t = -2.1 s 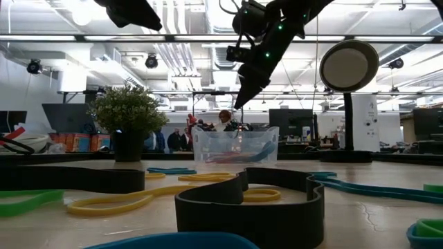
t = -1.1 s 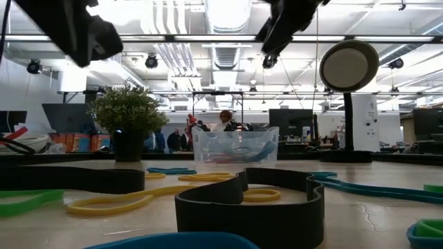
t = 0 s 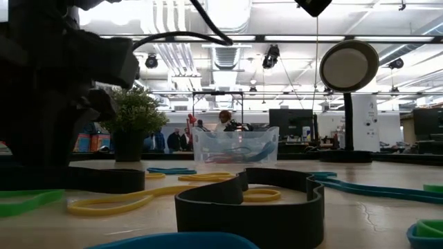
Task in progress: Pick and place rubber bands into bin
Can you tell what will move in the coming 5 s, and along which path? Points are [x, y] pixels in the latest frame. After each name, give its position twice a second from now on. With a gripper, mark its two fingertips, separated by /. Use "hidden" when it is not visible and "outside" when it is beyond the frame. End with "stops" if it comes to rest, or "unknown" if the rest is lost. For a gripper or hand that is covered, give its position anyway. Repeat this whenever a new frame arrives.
wide black rubber band: [68, 179] [66, 163] [133, 70] [174, 59] [205, 89] [215, 115] [221, 131] [224, 133] [224, 133] [226, 134] [227, 154]
robot's left gripper: [54, 179]/[41, 181] [89, 131]/[89, 131] [155, 18]/[155, 18] [178, 26]/[178, 26] [207, 61]/[207, 61] [220, 89]/[220, 89] [221, 108]/[221, 108] [226, 107]/[226, 107] [227, 107]/[227, 107] [226, 103]/[227, 107] [226, 103]/[228, 106]
robot's right gripper: outside outside outside [312, 10]/[308, 15] [310, 12]/[306, 18] [302, 8]/[299, 14] [299, 5]/[296, 11] [297, 7]/[294, 12] [295, 9]/[292, 15] stops

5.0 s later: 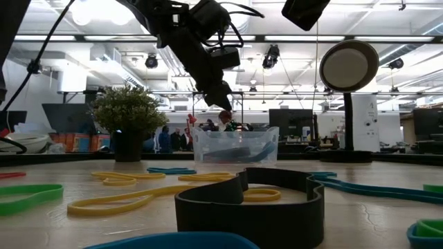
robot's left gripper: [226, 103]/[228, 106] [226, 90]/[228, 93] [219, 44]/[221, 46] [190, 1]/outside [158, 4]/outside [121, 22]/[116, 16] [108, 34]/[102, 28] [103, 38]/[98, 32] stops
robot's right gripper: [295, 10]/[292, 15] [304, 29]/[300, 33] [295, 52]/[292, 56] [279, 53]/[276, 56] [263, 38]/[261, 42] [252, 34]/[249, 40] [260, 78]/[255, 84] [264, 138]/[259, 139] [274, 174]/[269, 175] [264, 150]/[259, 151] [265, 166]/[261, 166]

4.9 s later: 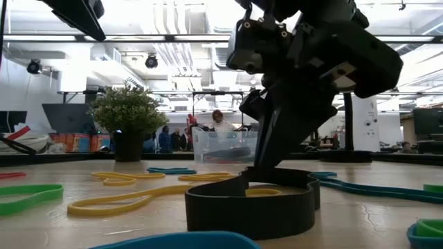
wide black rubber band: [252, 204] [252, 204] [251, 203] [251, 197] [253, 188] [235, 103] [223, 60] [229, 69] [242, 91] [249, 117] [256, 130]
robot's left gripper: [103, 38]/[97, 32] [101, 38]/[95, 32] [101, 40]/[95, 33] [102, 39]/[96, 32] [103, 38]/[97, 32] [102, 41]/[96, 35] [107, 35]/[101, 28] [109, 32]/[104, 24] [116, 32]/[111, 25] [121, 32]/[118, 26] [125, 31]/[123, 26]
robot's right gripper: [265, 168]/[261, 168] [255, 155]/[252, 155] [267, 171]/[263, 170] [268, 173]/[265, 173] [253, 141]/[253, 141] [221, 43]/[221, 43] [213, 11]/[213, 11] [223, 43]/[223, 43] [235, 69]/[235, 69] [242, 94]/[242, 94] [249, 111]/[249, 111]

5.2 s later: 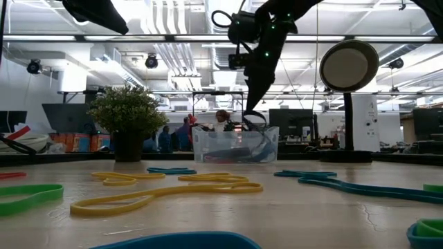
wide black rubber band: [258, 134] [248, 152] stops
red rubber band: [10, 175] [10, 175] [10, 175] [10, 175] [10, 175] [12, 172] [12, 174] [12, 175] [15, 168] [21, 155] [41, 141]
robot's left gripper: [127, 31]/[125, 26] [116, 39]/[113, 34] [22, 99]/[10, 95] [8, 139]/outside [1, 165]/outside [10, 181]/outside [16, 167]/[6, 168] [11, 175]/[1, 178] outside [16, 155]/[16, 155] [83, 105]/[83, 105]
robot's right gripper: [248, 111]/[248, 111] [245, 101]/[245, 103] [245, 47]/[240, 53] [270, 4]/[263, 13] outside outside/[277, 2] outside/[280, 0] outside/[280, 2] outside/[277, 5] [291, 1]/[286, 9] [313, 35]/[308, 41]

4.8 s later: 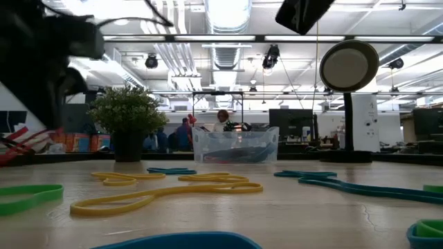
red rubber band: [24, 148] [67, 129] [148, 96] [179, 91] [211, 91] [230, 114] [238, 129] [237, 149] stops
robot's left gripper: [54, 129]/[54, 129] [106, 83]/[106, 83] [149, 43]/[149, 43] [190, 33]/[190, 33] [217, 54]/[217, 54] [235, 86]/[235, 86] [234, 89]/[235, 90] [215, 74]/[216, 73] [181, 25]/[180, 18] [164, 26]/[163, 19] [163, 30]/[162, 23]
robot's right gripper: [307, 24]/[302, 30] [322, 49]/[317, 54] [338, 74]/[333, 78] [334, 58]/[331, 63] [333, 61]/[331, 64] [334, 63]/[331, 67] [334, 63]/[331, 67] [340, 84]/[336, 87] [310, 112]/[305, 115] [302, 159]/[298, 160] [297, 169]/[293, 169]

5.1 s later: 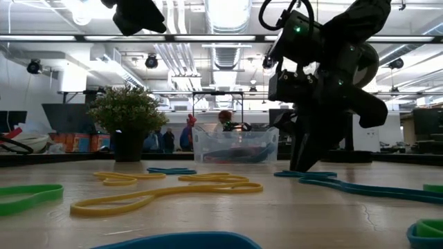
teal rubber band: [305, 174] [303, 174] [302, 174] [298, 157] [287, 114] [279, 83] [270, 76] [257, 90] [252, 120] [250, 135] [247, 141]
robot's left gripper: [164, 30]/[162, 23] [164, 32]/[163, 25] [165, 31]/[164, 24] [165, 31]/[164, 24] [167, 29]/[166, 21] [169, 26]/[168, 19] [169, 26]/[168, 18] [170, 27]/[169, 19] [178, 21]/[178, 14] stops
robot's right gripper: [298, 174]/[294, 174] [290, 174]/[286, 173] [289, 177]/[287, 177] [290, 156]/[290, 156] [271, 89]/[271, 89] [269, 50]/[269, 50] [261, 40]/[261, 40] [256, 55]/[256, 55] [247, 98]/[247, 98] [245, 116]/[245, 116] [243, 116]/[244, 117]

